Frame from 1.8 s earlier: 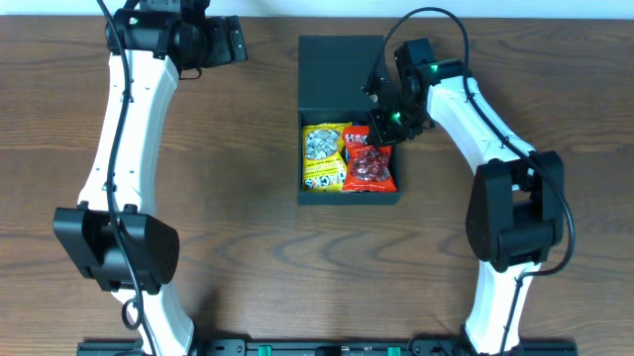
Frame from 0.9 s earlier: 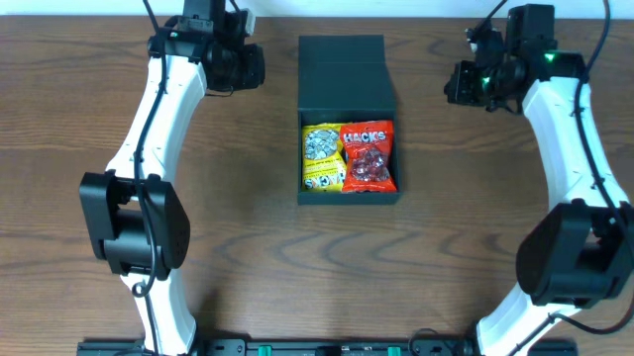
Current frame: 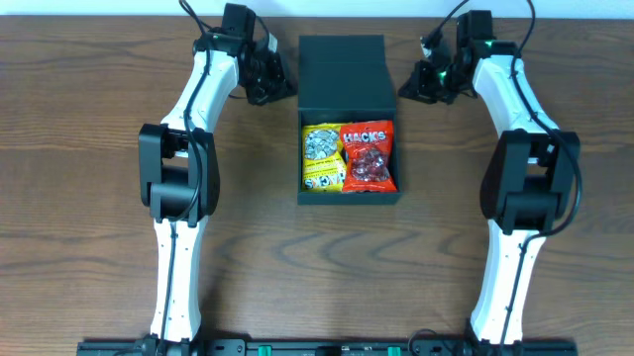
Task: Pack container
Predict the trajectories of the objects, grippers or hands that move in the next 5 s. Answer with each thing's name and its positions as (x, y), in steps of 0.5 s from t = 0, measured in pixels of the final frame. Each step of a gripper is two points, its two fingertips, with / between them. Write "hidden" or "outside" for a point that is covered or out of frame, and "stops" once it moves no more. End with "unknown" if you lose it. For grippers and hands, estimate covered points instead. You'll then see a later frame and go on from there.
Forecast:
dark green box with hinged lid: (348, 121) (346, 121) (345, 121) (346, 115) (351, 101) (352, 115) (350, 135) (347, 156) (347, 160) stops
robot's left gripper: (295, 90)/(295, 90) (290, 94)/(291, 94) (301, 103)/(302, 103) (303, 90)/(304, 90) (309, 56)/(309, 56) (307, 47)/(308, 47) (290, 39)/(291, 39) (315, 69)/(315, 69) (357, 140)/(358, 141) (358, 177)/(359, 178) (346, 176)/(346, 177)
robot's right gripper: (401, 92)/(401, 92) (390, 94)/(390, 94) (388, 96)/(388, 96) (382, 93)/(382, 93) (389, 72)/(389, 72) (401, 74)/(401, 74) (427, 64)/(427, 64) (429, 100)/(429, 100) (436, 176)/(436, 176) (417, 211)/(417, 211) (372, 221)/(372, 221)

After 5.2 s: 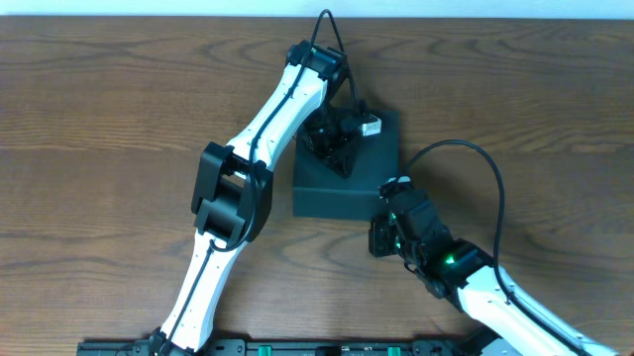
robot's left gripper: (346, 176)/(346, 177) (346, 176)/(346, 177) (331, 150)/(332, 150) (257, 151)/(258, 152) (221, 193)/(267, 223) (221, 194)/(267, 223) (162, 156)/(221, 172) (155, 215)/(206, 214) (162, 218)/(211, 217) stops
robot's right gripper: (373, 223)/(373, 223) (376, 205)/(376, 205) (393, 182)/(393, 182) (457, 236)/(457, 236) (445, 265)/(500, 247) (446, 270)/(499, 256) (447, 288)/(500, 277) stops

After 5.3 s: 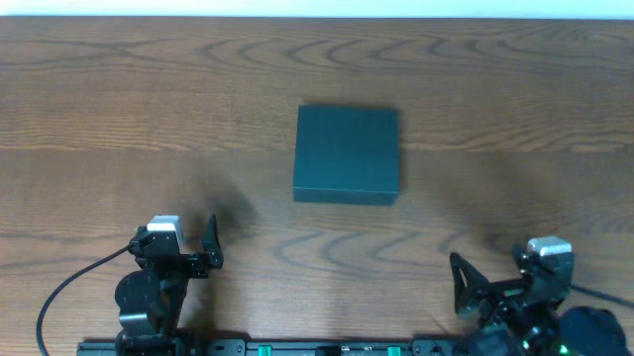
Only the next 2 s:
robot's right gripper: (453, 254)/(510, 245) (435, 243)/(489, 234) (425, 245)/(475, 236) stops

